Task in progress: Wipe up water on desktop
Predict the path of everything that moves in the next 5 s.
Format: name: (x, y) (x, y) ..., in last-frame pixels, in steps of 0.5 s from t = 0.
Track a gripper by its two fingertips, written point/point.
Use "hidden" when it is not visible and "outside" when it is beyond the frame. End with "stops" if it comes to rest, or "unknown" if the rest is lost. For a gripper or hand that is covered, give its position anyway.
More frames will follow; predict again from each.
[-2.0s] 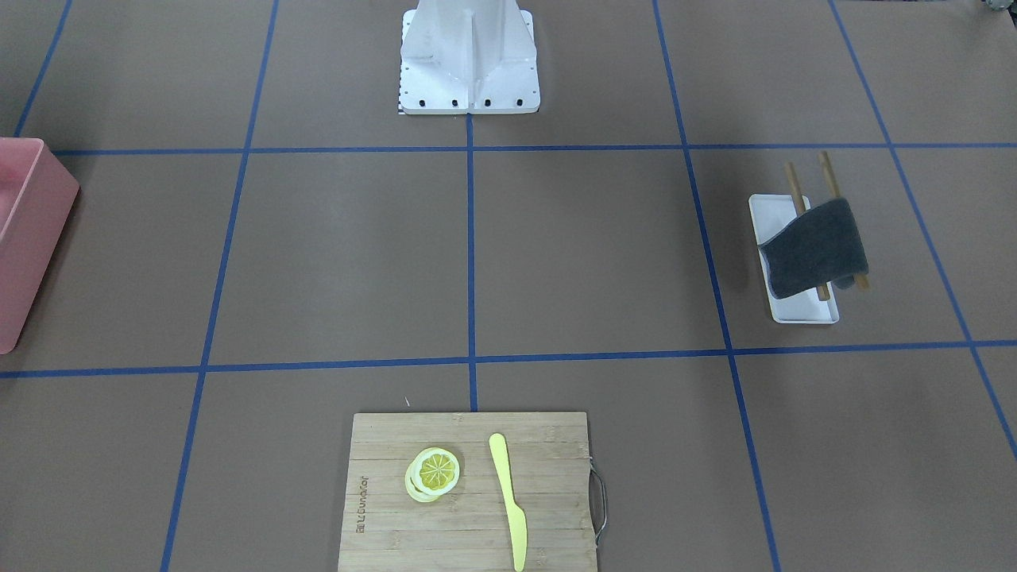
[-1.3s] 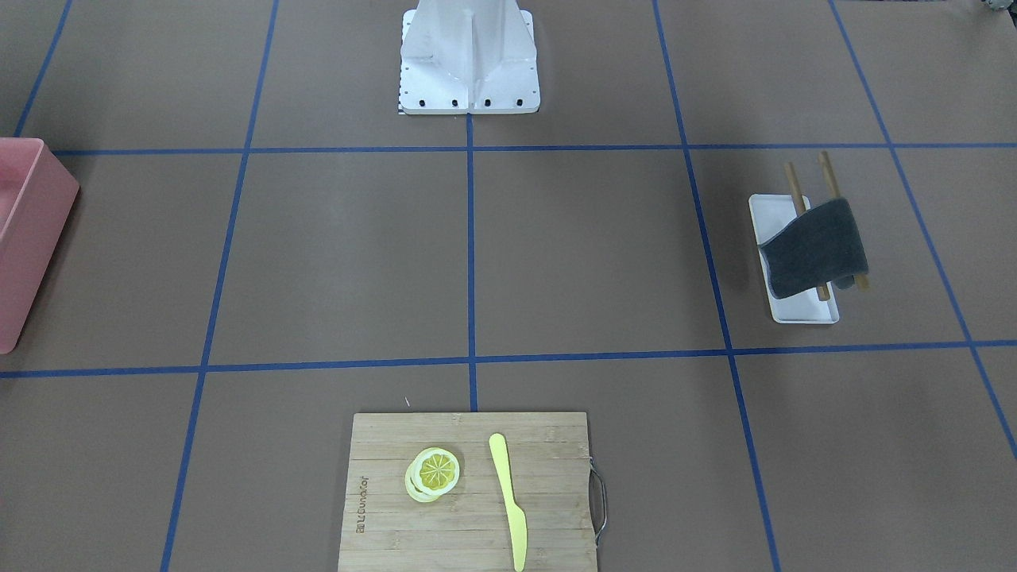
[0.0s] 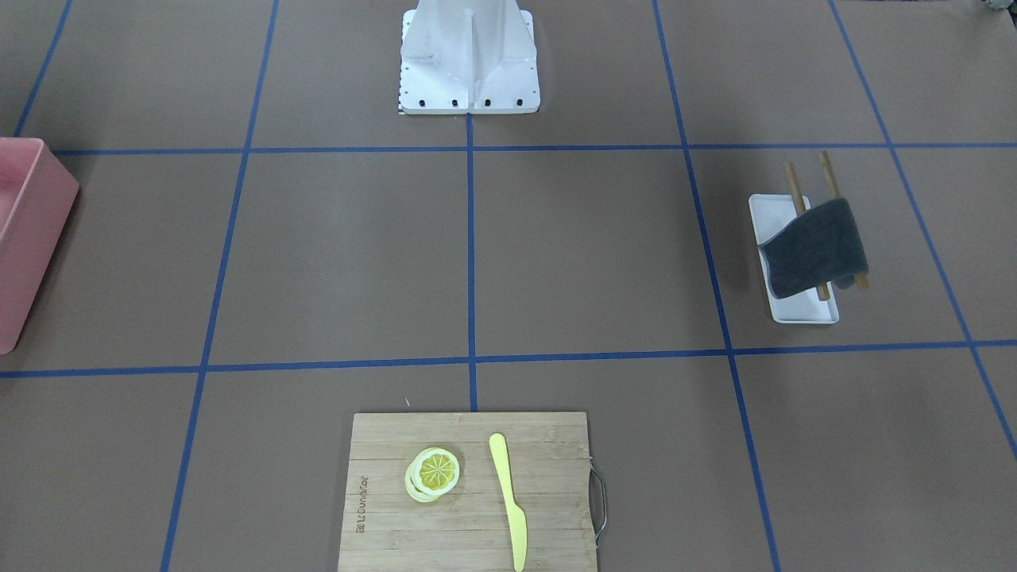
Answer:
dark gray cloth: (814, 249) (814, 249) (814, 249) (814, 249) (814, 249) (814, 249) (814, 249) (817, 250) (828, 252) (834, 252) (837, 251)
robot's left gripper: outside outside outside outside/(966, 234) (923, 228)/(870, 227) (876, 228)/(824, 224) (865, 233)/(826, 230) (858, 235)/(831, 233) (860, 235)/(850, 234) (870, 235)/(867, 235) (871, 234)/(868, 234)

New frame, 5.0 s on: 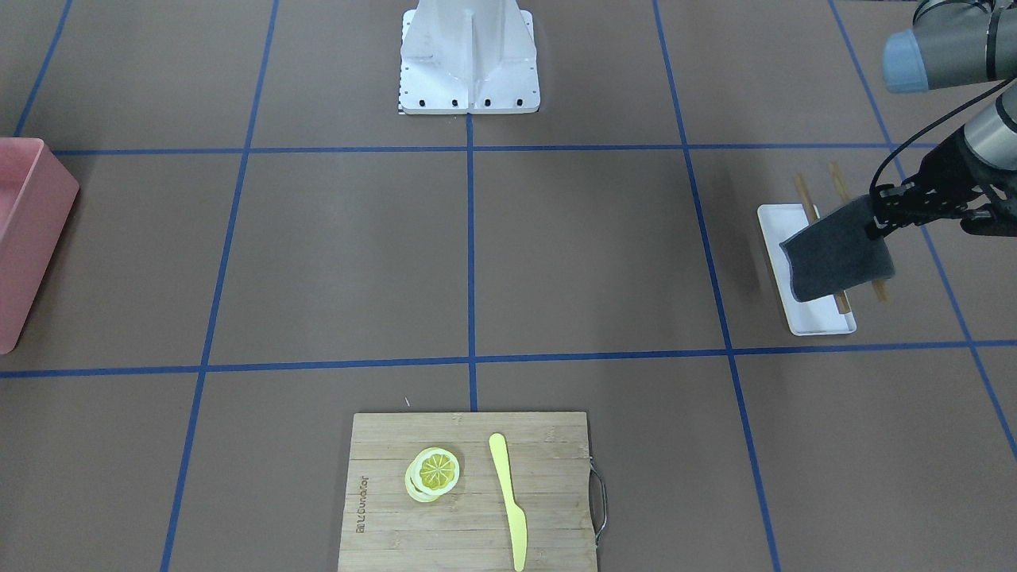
dark gray cloth: (837, 251) (819, 264) (801, 276) (739, 274) (631, 256) (523, 237) (479, 232) (437, 228) (403, 224) (407, 224) (383, 222)
robot's left gripper: (873, 234)/(870, 234) (917, 236)/(915, 236) (885, 254)/(884, 255) (759, 256)/(757, 257) (633, 244)/(632, 246) (537, 217)/(536, 219) (466, 203)/(464, 205) (412, 198)/(411, 200) (405, 198)/(403, 200) (406, 198)/(403, 201) (416, 204)/(401, 216)
robot's right gripper: outside outside outside outside (174, 212)/(109, 270) (317, 181)/(271, 241) (386, 155)/(350, 214) (399, 150)/(365, 208) (401, 161)/(377, 201) (394, 179)/(389, 186) (394, 179)/(393, 180)

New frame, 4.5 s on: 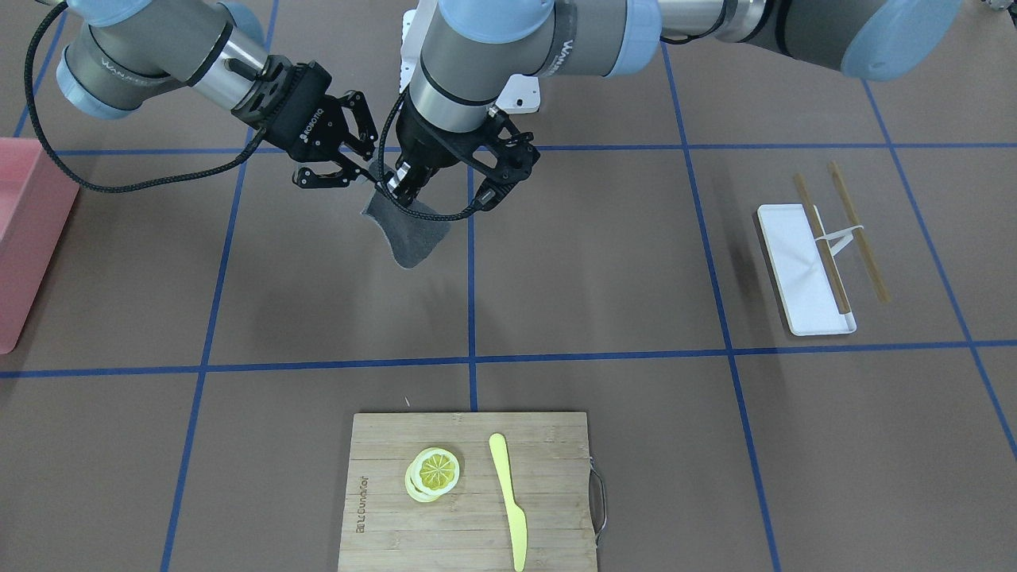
dark gray cloth: (408, 224) (384, 222) (359, 220) (302, 236) (209, 271) (174, 284) (152, 292) (175, 283) (225, 264) (268, 251) (310, 238)
robot's left gripper: (406, 199)/(404, 201) (415, 204)/(402, 215) (466, 206)/(423, 245) (539, 238)/(500, 280) (614, 250)/(575, 291) (714, 235)/(670, 268) (792, 222)/(742, 247) (809, 223)/(758, 248) (823, 231)/(770, 257) stops
robot's right gripper: (394, 178)/(389, 187) (394, 179)/(393, 180) (376, 180)/(375, 181) (277, 211)/(275, 213) (196, 245)/(194, 246) (129, 264)/(127, 265) (148, 271)/(146, 272) (213, 256)/(212, 257) (308, 222)/(306, 223) (367, 190)/(366, 190) (330, 222)/(329, 223)

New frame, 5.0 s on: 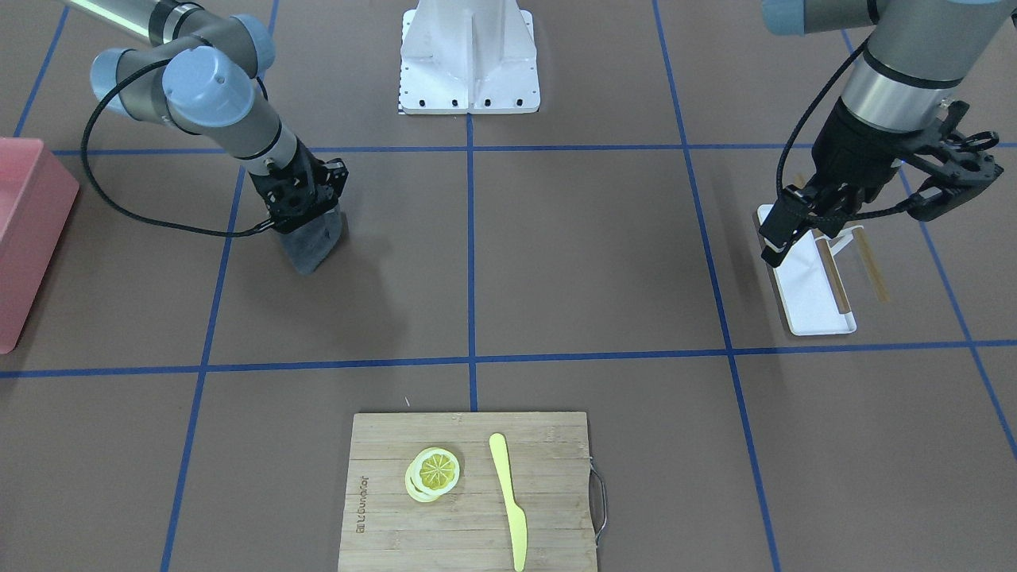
dark gray cloth: (313, 237) (246, 275) (180, 313) (189, 311) (224, 291) (286, 223) (309, 210) (304, 236) (272, 300) hidden hidden
robot's right gripper: (326, 226)/(325, 227) (264, 277)/(262, 278) (194, 313)/(193, 314) (208, 305)/(207, 305) (258, 258)/(257, 258) (318, 189)/(316, 189) (339, 189)/(338, 190) (305, 251)/(303, 252) (247, 309)/(245, 310) (144, 323)/(142, 324) outside

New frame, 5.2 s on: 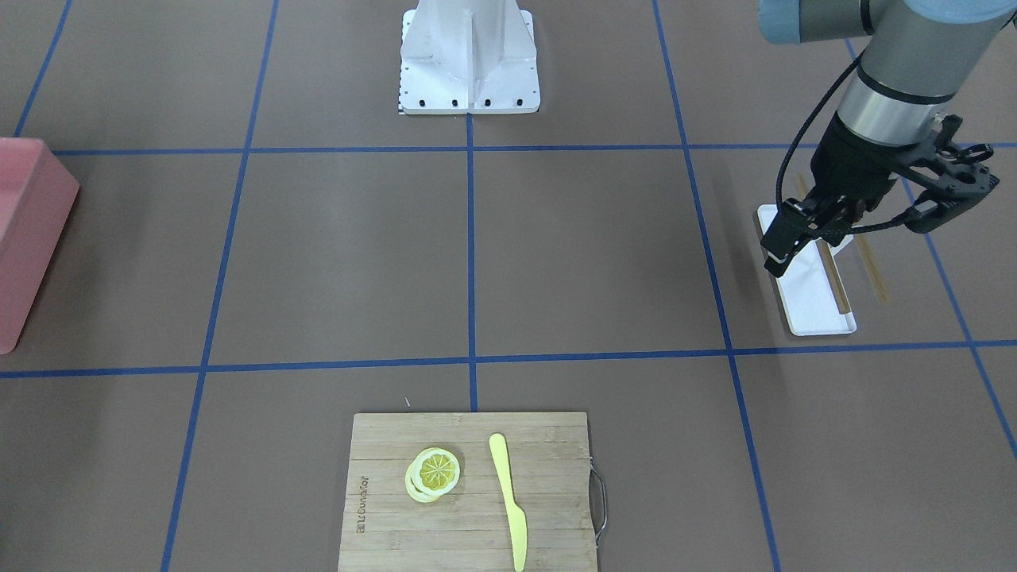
robot's left gripper: (828, 242)/(776, 269) (828, 242)/(776, 269) (828, 241)/(776, 268) (860, 230)/(804, 253) (979, 212)/(920, 235) outside outside outside outside outside outside

